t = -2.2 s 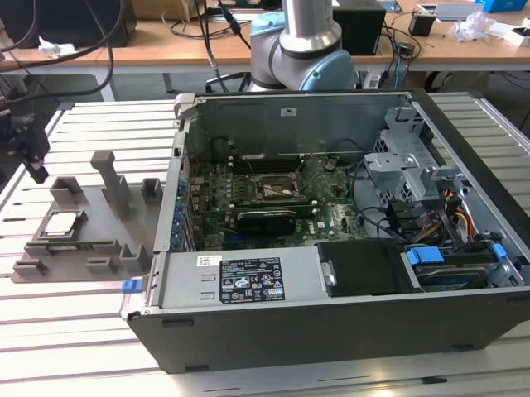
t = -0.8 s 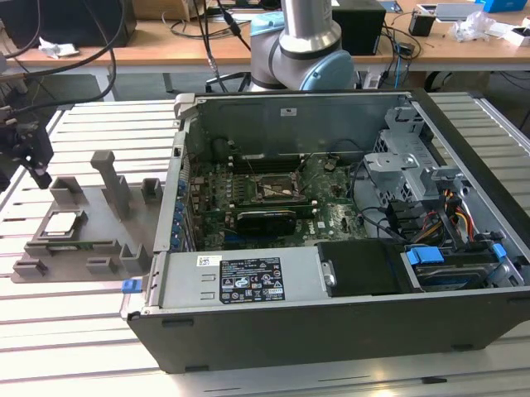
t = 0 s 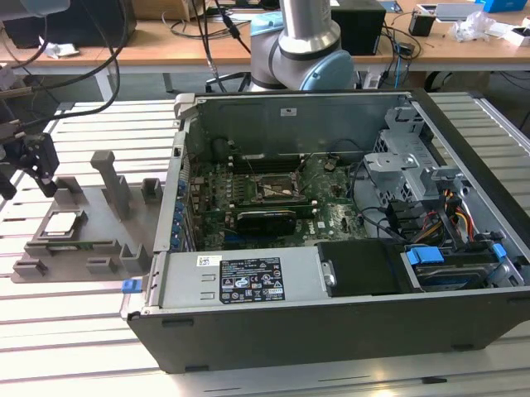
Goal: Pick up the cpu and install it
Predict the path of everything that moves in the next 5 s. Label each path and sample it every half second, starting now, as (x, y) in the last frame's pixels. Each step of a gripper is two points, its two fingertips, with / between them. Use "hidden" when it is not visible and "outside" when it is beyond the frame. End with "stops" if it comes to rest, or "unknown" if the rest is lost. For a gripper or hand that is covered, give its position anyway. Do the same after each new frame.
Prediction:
gripper: (45, 201)/(7, 203) (46, 202)/(9, 204) (47, 204)/(10, 206) (48, 205)/(11, 207) (50, 207)/(12, 209) (51, 208)/(14, 210) (52, 210)/(15, 212) (53, 211)/(16, 214) (55, 213)/(18, 215) (58, 214)/(21, 216) (60, 217)/(25, 219)

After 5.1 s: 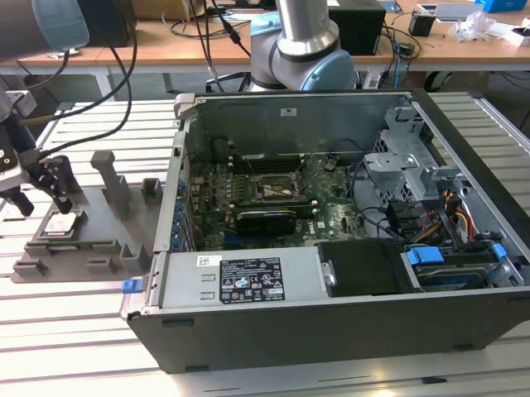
square silver CPU: (60, 222) (60, 222) (60, 222) (60, 222) (60, 222) (60, 222) (60, 222) (60, 222) (59, 221) (53, 215) (48, 209)
gripper: (61, 217)/(25, 220) (66, 222)/(31, 224) (69, 226)/(35, 229) (71, 228)/(37, 231) (72, 230)/(38, 233) (73, 231)/(39, 234) (73, 231)/(39, 234) (70, 232)/(44, 234) (69, 230)/(42, 232) (64, 222)/(36, 224) (60, 215)/(31, 218)

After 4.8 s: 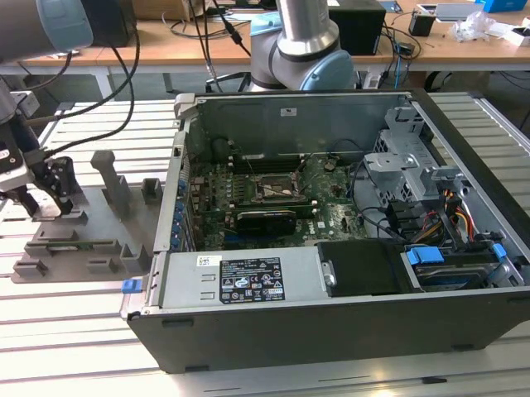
square silver CPU: (49, 210) (46, 206) (43, 202) (40, 198) (37, 193) (33, 188) (28, 179) (22, 171) (17, 162) (10, 152) (0, 139)
gripper: (61, 218)/(33, 220) (58, 213)/(29, 215) (56, 210)/(27, 212) (53, 206)/(24, 208) (50, 201)/(20, 203) (46, 195)/(15, 197) (43, 190)/(12, 192) (39, 183)/(7, 185) (33, 175)/(0, 177) (24, 160)/outside (16, 148)/outside

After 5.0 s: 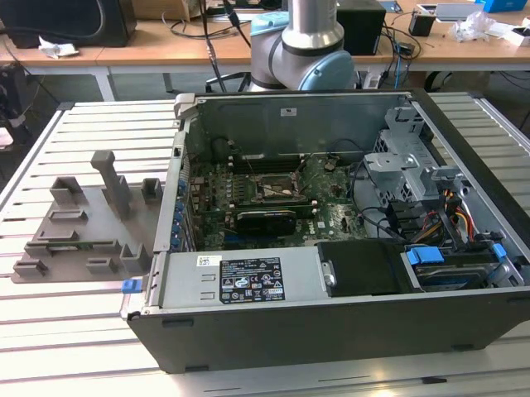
square silver CPU: (0, 139) (0, 132) (0, 132) (7, 132) (23, 130) (39, 130) (58, 129) (76, 129) (94, 128) (111, 128) (126, 127)
gripper: (16, 148)/outside (13, 142)/outside (14, 142)/outside (25, 142)/outside (44, 141)/(8, 143) (59, 140)/(24, 142) (80, 140)/(45, 141) (97, 139)/(62, 141) (116, 138)/(81, 140) (131, 137)/(96, 139) (144, 137)/(110, 139)

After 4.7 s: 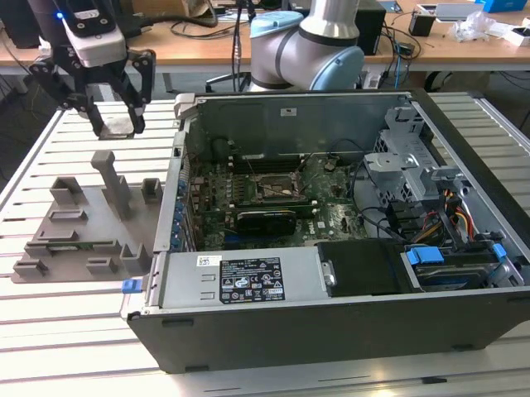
square silver CPU: (118, 127) (131, 127) (144, 127) (158, 126) (172, 125) (186, 124) (198, 124) (209, 123) (219, 123) (227, 123) (234, 123)
gripper: (137, 137)/(102, 139) (149, 137)/(115, 139) (164, 136)/(130, 138) (177, 136)/(144, 137) (192, 135)/(159, 137) (208, 134)/(175, 136) (221, 134)/(188, 136) (230, 133)/(197, 135) (237, 133)/(204, 135) (243, 133)/(211, 135) (250, 132)/(217, 134)

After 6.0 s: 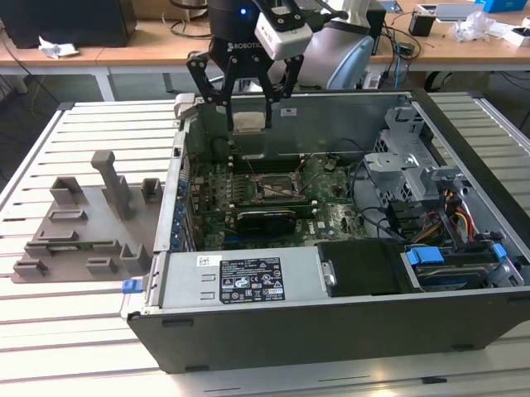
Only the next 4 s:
square silver CPU: (249, 122) (253, 125) (258, 127) (262, 130) (265, 132) (267, 134) (270, 136) (272, 138) (273, 140)
gripper: (266, 132)/(233, 133) (274, 132)/(242, 134) (277, 137)/(245, 138) (278, 139)/(247, 141) (280, 139)/(250, 141) (283, 140)/(253, 141) (285, 142)/(255, 144) (287, 147)/(258, 148) (287, 149)/(259, 151)

